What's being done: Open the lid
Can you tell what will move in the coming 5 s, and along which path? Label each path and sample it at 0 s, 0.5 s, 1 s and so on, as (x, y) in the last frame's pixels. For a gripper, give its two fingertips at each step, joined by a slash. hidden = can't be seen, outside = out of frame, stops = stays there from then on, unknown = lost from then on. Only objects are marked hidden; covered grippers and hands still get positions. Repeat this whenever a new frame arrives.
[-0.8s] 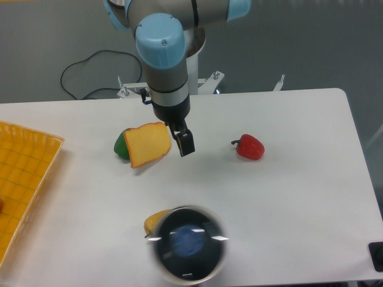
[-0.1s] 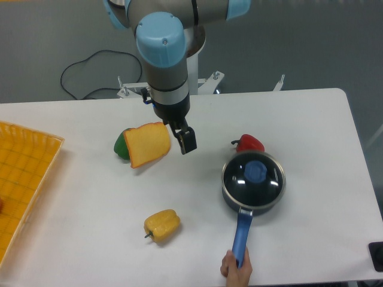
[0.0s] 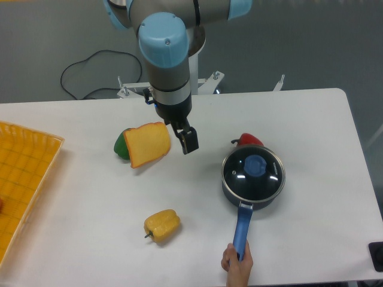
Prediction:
glass lid with blue knob: (253, 173) (254, 170) (254, 170) (254, 170) (254, 170) (254, 170) (254, 170) (254, 170) (253, 171) (252, 171) (241, 166)
gripper: (188, 150)/(171, 123) (196, 148)/(172, 125) (237, 159)/(204, 147) (274, 163)/(240, 155) (282, 164)/(248, 156) (274, 165)/(242, 157) (270, 167)/(238, 160) (269, 167)/(242, 162) (262, 168)/(247, 165) (262, 167)/(247, 163) (249, 161)/(236, 155)

